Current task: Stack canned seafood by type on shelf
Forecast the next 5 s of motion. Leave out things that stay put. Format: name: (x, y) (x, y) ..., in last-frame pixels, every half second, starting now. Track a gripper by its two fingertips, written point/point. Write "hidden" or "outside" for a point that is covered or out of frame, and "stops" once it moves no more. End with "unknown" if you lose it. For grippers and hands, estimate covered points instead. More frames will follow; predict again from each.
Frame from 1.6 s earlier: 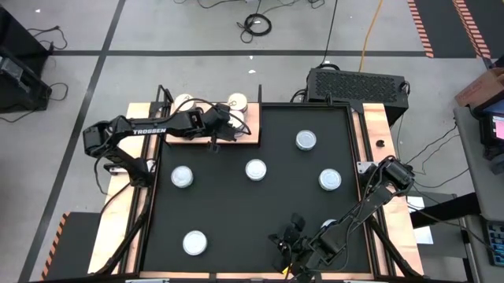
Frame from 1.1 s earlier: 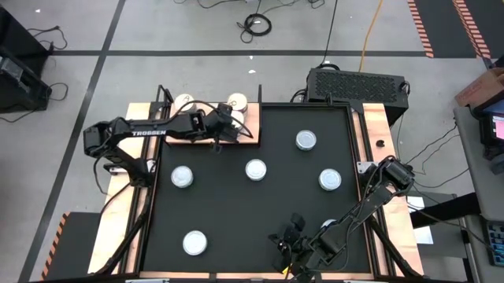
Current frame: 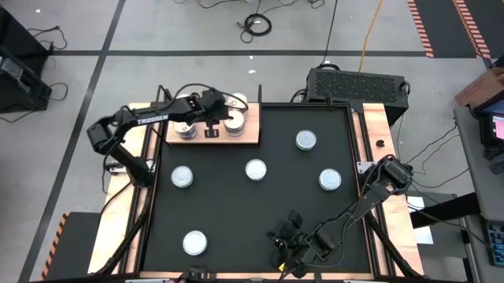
silver can: (255, 170) (255, 170) (255, 170) (255, 170) (255, 170) (255, 170) (256, 170) (257, 169) (255, 168) (246, 164) (234, 157)
left gripper: (224, 105)/(227, 124) (228, 111)/(230, 128) (230, 115)/(232, 131) (236, 144)/(233, 161) (240, 169)/(235, 187) (245, 166)/(239, 184) (251, 163)/(245, 182) (254, 163)/(249, 180) (252, 161)/(247, 179) (244, 158)/(238, 175) (232, 151)/(226, 168)
right gripper: (266, 233)/(272, 241) (267, 233)/(272, 241) (267, 233)/(272, 241) (265, 231)/(271, 239) (264, 229)/(269, 237) (263, 225)/(269, 234) stops

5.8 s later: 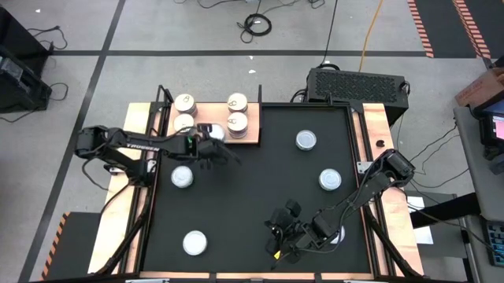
silver can: (215, 134) (214, 123) (213, 114) stops
left gripper: (213, 127)/(211, 144) (212, 115)/(213, 132) (211, 106)/(214, 123) (211, 105)/(214, 122) (210, 103)/(214, 123) (210, 121)/(211, 142) (208, 157)/(202, 176) (200, 172)/(191, 189) (190, 169)/(180, 188) stops

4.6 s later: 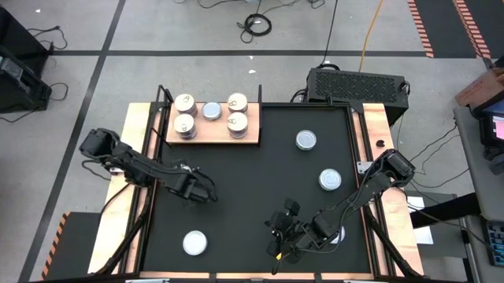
silver can: (183, 175) (185, 174) (192, 165) (203, 150) (213, 135) (211, 129) stops
left gripper: (188, 167)/(178, 186) (189, 166)/(180, 183) (196, 157)/(188, 175) (205, 142)/(200, 160) (213, 127)/(212, 145) (211, 121)/(211, 138) (211, 120)/(211, 138) (213, 121)/(213, 141) (218, 138)/(216, 158) (222, 173)/(215, 189) (219, 197)/(211, 209)
right gripper: (264, 222)/(269, 231) (264, 222)/(269, 231) (264, 223)/(269, 231) (264, 223)/(269, 232) (264, 224)/(269, 232) (264, 224)/(269, 232) (264, 224)/(269, 232) (264, 224)/(269, 232) (261, 222)/(266, 230) (250, 212)/(254, 220) (241, 205)/(245, 213)

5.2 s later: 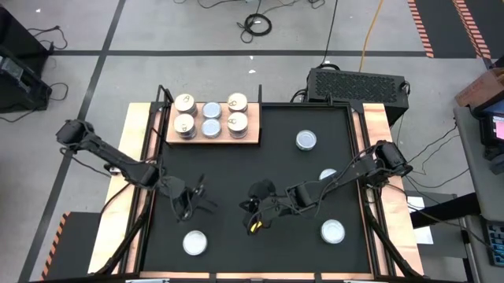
silver can: (194, 243) (194, 243) (194, 243) (194, 243) (194, 243) (194, 243) (197, 240) (207, 225) (214, 196) (213, 152) (211, 119)
left gripper: (217, 203)/(209, 214) (209, 222)/(197, 233) (201, 242)/(185, 253) (190, 242)/(178, 256) (191, 240)/(182, 257) (192, 236)/(186, 255) (191, 233)/(190, 250) (198, 222)/(205, 236) (204, 197)/(216, 208) (202, 153)/(217, 162) (204, 116)/(214, 130)
right gripper: (239, 204)/(243, 211) (249, 227)/(254, 233) (259, 251)/(264, 255) (261, 253)/(265, 258) (260, 252)/(265, 257) (260, 252)/(265, 256) (260, 251)/(265, 256) (261, 249)/(266, 254) (264, 245)/(269, 250) (262, 230)/(266, 235) (268, 203)/(271, 208)

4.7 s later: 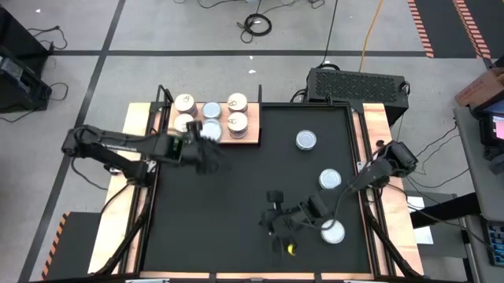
silver can: (210, 132) (211, 110) hidden hidden hidden hidden hidden (210, 108) stops
silver can: (330, 180) (330, 180) (330, 180) (330, 180) (330, 180) (330, 180) (330, 180) (330, 180) (330, 180) (327, 181) (314, 187)
left gripper: (200, 134)/(215, 142) (206, 105)/(213, 121) (208, 98)/(213, 115) (208, 98)/(213, 115) (210, 101)/(214, 120) (221, 115)/(222, 133) (232, 129)/(231, 147) (242, 148)/(238, 165) (250, 175)/(243, 191) (241, 175)/(237, 187) (249, 175)/(247, 186)
right gripper: (259, 222)/(264, 227) (273, 190)/(276, 195) (283, 175)/(284, 180) (283, 170)/(285, 175) (285, 170)/(286, 176) (291, 169)/(293, 179) (296, 168)/(299, 182) (305, 168)/(309, 185) (318, 170)/(322, 188) (322, 173)/(326, 191) (311, 179)/(316, 196)

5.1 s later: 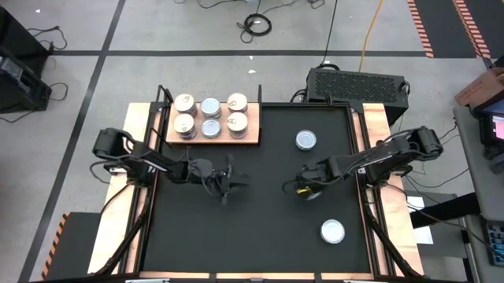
silver can: (312, 189) (294, 193) (280, 196) (281, 196) (281, 196) (280, 196) (279, 197) (278, 198) stops
left gripper: (250, 175)/(249, 186) (254, 183)/(251, 192) (260, 191)/(256, 200) (271, 196)/(264, 211) (272, 196)/(266, 211) (270, 196)/(264, 211) (268, 196)/(262, 211) (269, 195)/(262, 211) (270, 195)/(263, 211) stops
right gripper: (309, 180)/(314, 197) (293, 184)/(299, 202) (281, 187)/(287, 205) (281, 187)/(287, 205) (282, 187)/(287, 205) (281, 188)/(286, 206) (280, 188)/(285, 207) (279, 189)/(284, 207) stops

